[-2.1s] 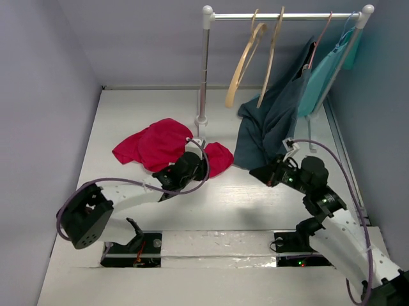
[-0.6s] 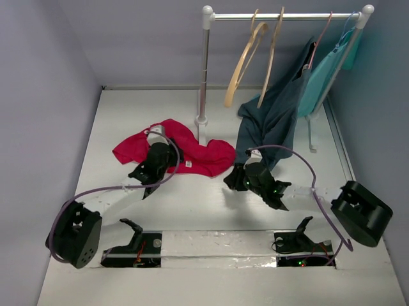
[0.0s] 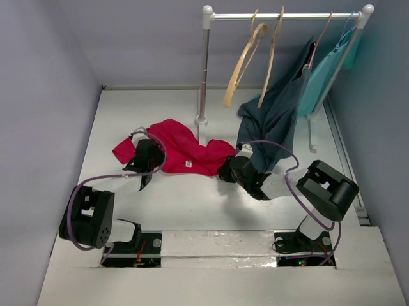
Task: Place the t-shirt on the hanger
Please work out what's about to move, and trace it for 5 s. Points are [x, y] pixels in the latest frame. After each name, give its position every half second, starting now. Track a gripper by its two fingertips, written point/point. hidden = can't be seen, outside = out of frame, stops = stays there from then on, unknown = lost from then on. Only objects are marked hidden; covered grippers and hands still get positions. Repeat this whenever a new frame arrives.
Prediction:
red t-shirt: [174, 149] [172, 146] [172, 145] [176, 148] [181, 152] [181, 156] [180, 159] [178, 163] [177, 166] stops
beige plastic hanger: [272, 58] [272, 58] [272, 58] [271, 59] [270, 60] [273, 61] [277, 61] [280, 62] [284, 62] stops
robot's left gripper: [157, 156]/[163, 153] [169, 166]/[171, 165] [175, 170]/[187, 166] [162, 157]/[169, 153] [177, 151]/[178, 151] [177, 184]/[188, 181] [201, 164]/[205, 165] [216, 157]/[222, 160] [218, 155]/[223, 159] [218, 151]/[224, 155] [219, 152]/[220, 153]
robot's right gripper: [218, 170]/[221, 170] [222, 152]/[222, 152] [236, 140]/[236, 140] [235, 140]/[235, 140] [226, 127]/[226, 127] [235, 142]/[235, 142] [238, 142]/[247, 142] [242, 158]/[242, 158] [240, 162]/[240, 162] [238, 164]/[239, 164] [236, 166]/[237, 166]

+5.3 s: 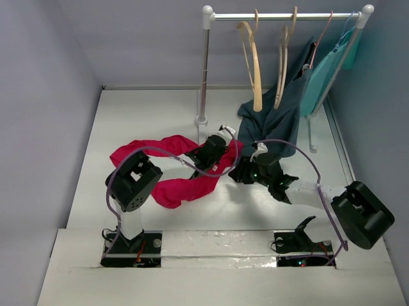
robot's left gripper: [215, 149]/[217, 150] [216, 152]/[219, 155] [215, 154]/[216, 155] [213, 146]/[215, 147] [207, 148]/[209, 149] [213, 149]/[214, 150] [210, 148]/[211, 149] [184, 145]/[186, 146] [202, 157]/[212, 161] [205, 148]/[215, 152] [214, 144]/[222, 148]
robot's right gripper: [229, 173]/[234, 173] [227, 176]/[231, 176] [220, 170]/[225, 171] [224, 169]/[224, 169] [237, 170]/[238, 171] [225, 165]/[236, 164] [221, 156]/[226, 155] [193, 142]/[193, 142] [216, 148]/[216, 148] [222, 148]/[222, 148] [224, 149]/[224, 149]

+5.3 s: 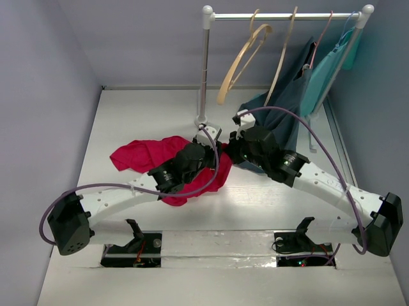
beige plastic hanger: [281, 59] [281, 59] [281, 59] [281, 59] [283, 60] [283, 61] [283, 61] [283, 61] [288, 58] [295, 60] [288, 92]
robot's left gripper: [215, 146]/[222, 149] [213, 142]/[221, 146] [211, 137]/[221, 141] [201, 146]/[203, 147] [204, 158]/[206, 158] [212, 153]/[214, 153] stops
robot's right gripper: [225, 148]/[225, 148] [225, 150]/[225, 150] [226, 153]/[226, 153] [222, 146]/[222, 146] [218, 146]/[222, 144] [245, 140]/[245, 140] [270, 69]/[287, 71] [283, 59]/[294, 60] [288, 62]/[288, 62] [299, 60]/[299, 60] [291, 97]/[291, 97]

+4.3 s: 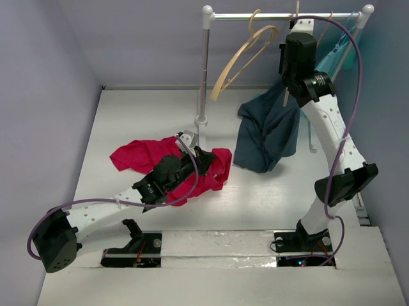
red t-shirt: [175, 168] [175, 168] [176, 166] [177, 165] [177, 162] [175, 161] [173, 161] [167, 160] [173, 147] [183, 137] [189, 135]
beige plastic hanger: [291, 55] [299, 66] [276, 118] [259, 153] [255, 162] [252, 159] [242, 158] [207, 163] [198, 137] [200, 116] [205, 115]
robot's left gripper: [213, 153]/[215, 154] [214, 153]/[215, 154] [212, 145]/[213, 145] [207, 128]/[208, 129] [204, 120]/[206, 120] [201, 122]/[203, 122] [200, 125]/[202, 125] [204, 130]/[206, 131] [204, 130]/[206, 131] [209, 134]/[221, 141] [182, 107]/[196, 107]
robot's right gripper: [293, 59]/[293, 59] [301, 68]/[301, 68] [282, 128]/[282, 128] [268, 167]/[268, 167] [268, 177]/[268, 177] [262, 172]/[262, 172] [256, 165]/[256, 165] [217, 171]/[217, 171] [209, 148]/[209, 148] [209, 127]/[209, 127] [218, 132]/[218, 132]

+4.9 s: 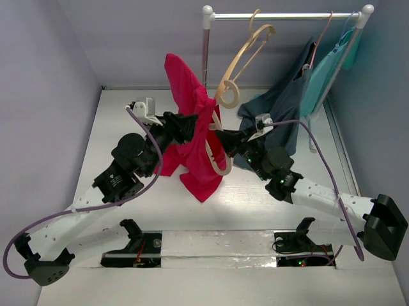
red t-shirt: [189, 134] [187, 138] [187, 140] [186, 141] [186, 142] [186, 141] [186, 141] [186, 141] [185, 140] [185, 137] [184, 135]
beige plastic hanger: [205, 114] [206, 120] [202, 122] [197, 124] [193, 124] [193, 124] [190, 125] [190, 127] [191, 125] [192, 118] [192, 115]
robot's left gripper: [183, 114]/[197, 114] [191, 94]/[205, 91] [198, 104]/[208, 101] [189, 109]/[199, 105] [188, 107]/[198, 104] [195, 106]/[198, 105] [189, 110]/[192, 110] [192, 113]/[195, 112] [190, 113]/[194, 112] [194, 99]/[197, 98] [195, 98]/[198, 98]
robot's right gripper: [217, 129]/[217, 129] [218, 135]/[218, 135] [212, 137]/[212, 137] [200, 142]/[200, 142] [199, 142]/[199, 142] [198, 145]/[198, 145] [204, 155]/[212, 148] [212, 170]/[220, 163] [212, 166]/[213, 165] [212, 172]/[212, 172] [210, 166]/[219, 160]

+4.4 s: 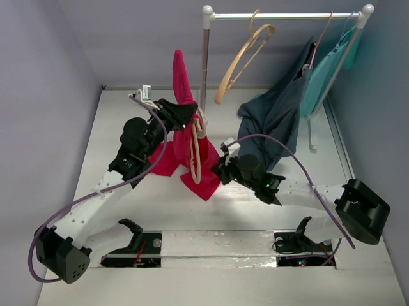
red t-shirt: [185, 137] [184, 135] [184, 133] [182, 128] [183, 130] [184, 149] [183, 159] stops
beige plastic hanger: [192, 119] [192, 116] [192, 113] [192, 106] [191, 111] [188, 130] [188, 141] stops
robot's left gripper: [193, 104]/[196, 104] [195, 98]/[198, 98] [195, 99]/[198, 98] [194, 87]/[197, 86] [188, 86]/[191, 85] [188, 119]/[191, 118] [189, 124]/[191, 124] [190, 127]/[193, 127] stops
robot's right gripper: [210, 169]/[210, 169] [212, 169]/[221, 162] [209, 160]/[212, 158] [202, 176]/[202, 176] [204, 182]/[204, 182] [191, 172]/[191, 172] [201, 177]/[212, 168] [202, 180]/[211, 173] [197, 187]/[204, 180] [196, 193]/[202, 187] [195, 188]/[197, 186]

